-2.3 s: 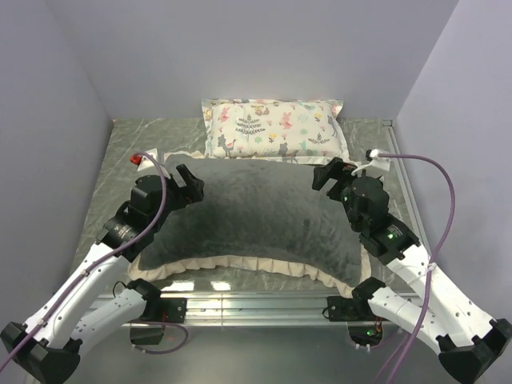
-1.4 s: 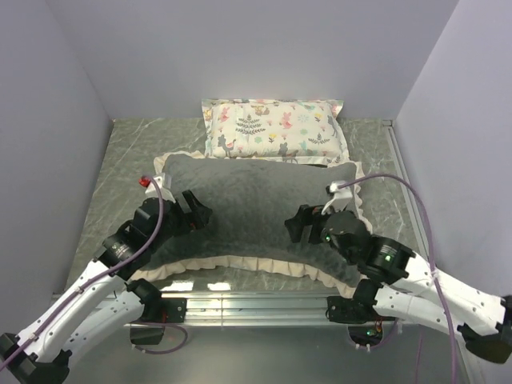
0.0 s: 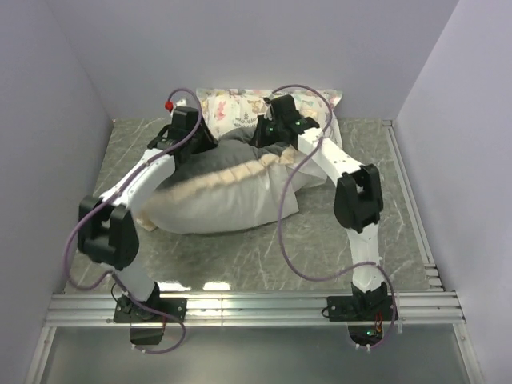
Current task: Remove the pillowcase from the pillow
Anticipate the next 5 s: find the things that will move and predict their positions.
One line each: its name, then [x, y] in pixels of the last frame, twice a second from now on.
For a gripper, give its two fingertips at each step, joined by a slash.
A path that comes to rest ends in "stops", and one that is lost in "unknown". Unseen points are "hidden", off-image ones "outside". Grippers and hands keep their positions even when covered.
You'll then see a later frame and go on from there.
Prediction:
grey ruffled pillowcase: [226, 185] [226, 183] [222, 183] [221, 178] [199, 174] [202, 194] [199, 196] [196, 195] [197, 194] [198, 194] [199, 189]
robot's left gripper: [209, 145]/[217, 141] [197, 117]/[221, 109] [215, 173]/[247, 174] [220, 163]/[220, 163] [214, 130]/[214, 130] [189, 158]/[189, 158] [192, 138]/[209, 131] [239, 153]/[264, 153] [255, 190]/[280, 195] [256, 200]/[285, 207] [272, 196]/[272, 196]
robot's right gripper: [249, 148]/[249, 148] [248, 138]/[248, 138] [247, 137]/[247, 137] [250, 135]/[251, 135] [247, 122]/[262, 122] [246, 120]/[268, 120] [279, 158]/[302, 159] [265, 185]/[286, 183] [292, 212]/[292, 212] stops

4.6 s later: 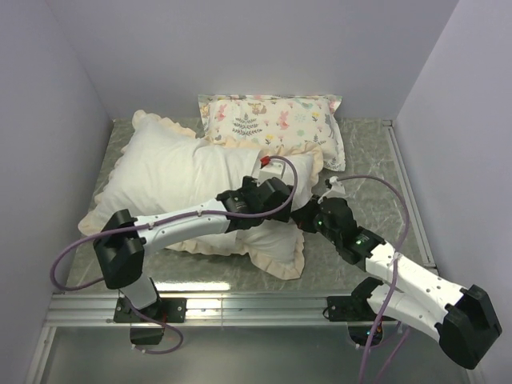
grey ruffled pillowcase: [198, 194] [200, 187] [202, 182] [200, 185] [194, 193] [192, 196] [193, 197] [195, 192] [202, 195] [208, 196] [208, 195]
white pillow: hidden [202, 183] [201, 178] [196, 177] [192, 184] [192, 186] [199, 186] [206, 179] [222, 186] [226, 186] [231, 184]
robot's left gripper: [256, 202]/[284, 208] [269, 189]/[269, 189] [254, 166]/[254, 166] [239, 152]/[239, 152] [246, 186]/[246, 186] [241, 196]/[241, 196] [223, 189]/[223, 189] [257, 163]/[257, 163] [273, 158]/[294, 155] [181, 153]/[207, 144] [192, 163]/[196, 162]
robot's right gripper: [292, 213]/[292, 213] [291, 211]/[291, 211] [297, 205]/[297, 205] [296, 207]/[296, 207] [275, 186]/[295, 187] [292, 181]/[292, 181] [288, 173]/[288, 173] [302, 139]/[320, 147] [290, 185]/[309, 188] [283, 187]/[303, 189] [290, 183]/[290, 183]

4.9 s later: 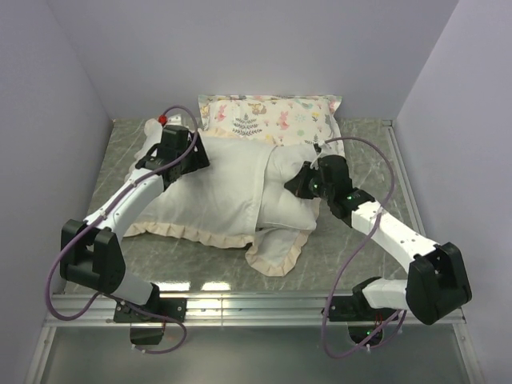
grey ruffled pillowcase: [208, 196] [209, 194] [213, 193] [221, 196] [227, 198] [205, 197] [179, 202] [166, 213] [166, 186] [165, 168] [165, 164]
white pillow: [226, 186] [244, 179] [258, 175] [265, 176] [267, 175] [257, 176] [242, 186] [220, 196] [210, 173] [211, 158] [215, 155]
robot's left gripper: [187, 166]/[207, 160] [184, 157]/[184, 157] [159, 157]/[159, 157] [195, 186]/[218, 183] [209, 208]/[209, 208] [147, 188]/[147, 188] [130, 160]/[130, 160] [150, 157]/[150, 157] [166, 128]/[166, 128] [166, 122]/[168, 120] [167, 119]/[170, 118]
robot's right gripper: [287, 185]/[287, 185] [300, 173]/[300, 173] [319, 160]/[319, 160] [325, 162]/[326, 163] [327, 161]/[328, 161] [323, 152]/[324, 152] [322, 168]/[323, 168] [295, 181]/[296, 181] [268, 149]/[279, 151] [286, 101]/[304, 107] [256, 171]/[276, 162]

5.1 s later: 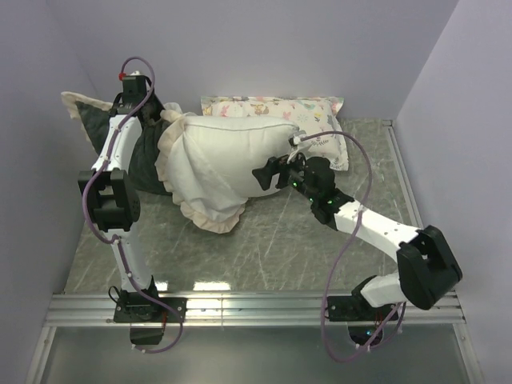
grey ruffled pillowcase: [165, 164] [166, 164] [176, 176] [191, 161] [194, 155] [194, 153] [194, 151] [200, 162] [211, 171] [214, 173] [215, 173]
white pillow: [215, 154] [219, 150] [236, 152] [239, 157] [239, 155] [239, 154] [240, 154] [254, 163] [262, 175] stops
robot's left gripper: [168, 119]/[170, 118] [169, 118]/[172, 116] [175, 109]/[180, 108] [185, 106]/[210, 101] [168, 140]/[194, 134] [200, 173]/[221, 168] [197, 168]/[197, 168] [148, 162]/[148, 162] [181, 169]/[181, 169] [191, 171]/[191, 171] [191, 171]/[215, 166]
robot's right gripper: [253, 170]/[273, 162] [258, 152]/[258, 152] [274, 150]/[274, 150] [294, 154]/[294, 154] [291, 145]/[291, 145] [290, 144]/[290, 144] [292, 144]/[292, 144] [309, 140]/[309, 140] [314, 160]/[321, 162] [285, 171]/[308, 170] [285, 182]/[285, 182]

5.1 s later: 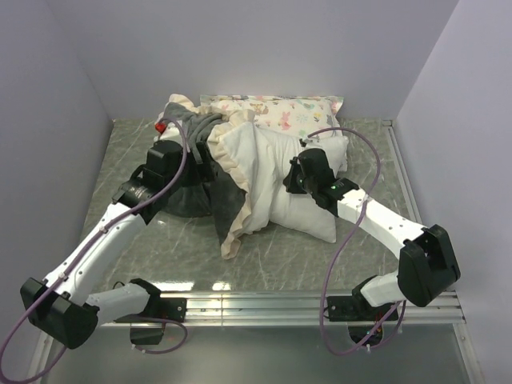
grey ruffled pillowcase: [215, 173] [210, 171] [196, 175] [196, 188] [197, 190] [199, 189] [200, 183] [209, 188] [214, 182] [209, 177] [192, 176]
white pillow: [263, 178] [263, 178] [270, 174] [274, 183] [273, 186] [274, 186] [274, 200] [276, 195] [282, 183] [289, 180] [299, 179]
robot's left gripper: [194, 171]/[219, 167] [225, 175]/[226, 175] [161, 158]/[161, 158] [172, 180]/[172, 180] [177, 179]/[177, 179] [178, 174]/[179, 173] [168, 149]/[193, 143] [190, 182]/[215, 180] [201, 185]/[227, 186] [181, 168]/[181, 168] [149, 172]/[149, 172]
robot's right gripper: [285, 182]/[285, 182] [288, 181]/[288, 181] [309, 162]/[309, 162] [311, 169]/[317, 170] [255, 194]/[279, 184] [257, 200]/[257, 200] [258, 160]/[258, 160] [262, 165]/[262, 165] [268, 158]/[268, 158] [286, 154]/[286, 154] [307, 149]/[307, 149]

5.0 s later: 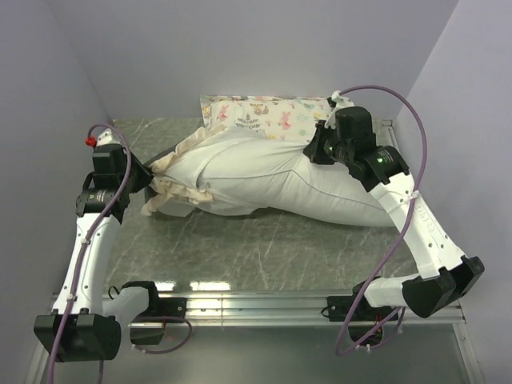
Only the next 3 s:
grey ruffled pillowcase: [192, 176] [186, 196] [203, 196] [205, 195] [188, 213] [184, 216] [185, 216]
white pillow: [298, 179] [321, 174] [315, 151] [298, 147] [259, 200] [252, 206] [251, 206]
robot's left gripper: [149, 172]/[149, 172] [143, 180]/[143, 180] [158, 202]/[158, 202] [160, 207]/[160, 207] [147, 205]/[160, 192] [142, 170]/[162, 159] [188, 173]/[210, 171]
robot's right gripper: [307, 149]/[307, 149] [332, 141]/[332, 141] [326, 108]/[326, 108] [312, 108]/[312, 108] [252, 190]/[252, 190] [246, 201]/[259, 194] [280, 185]/[306, 183]

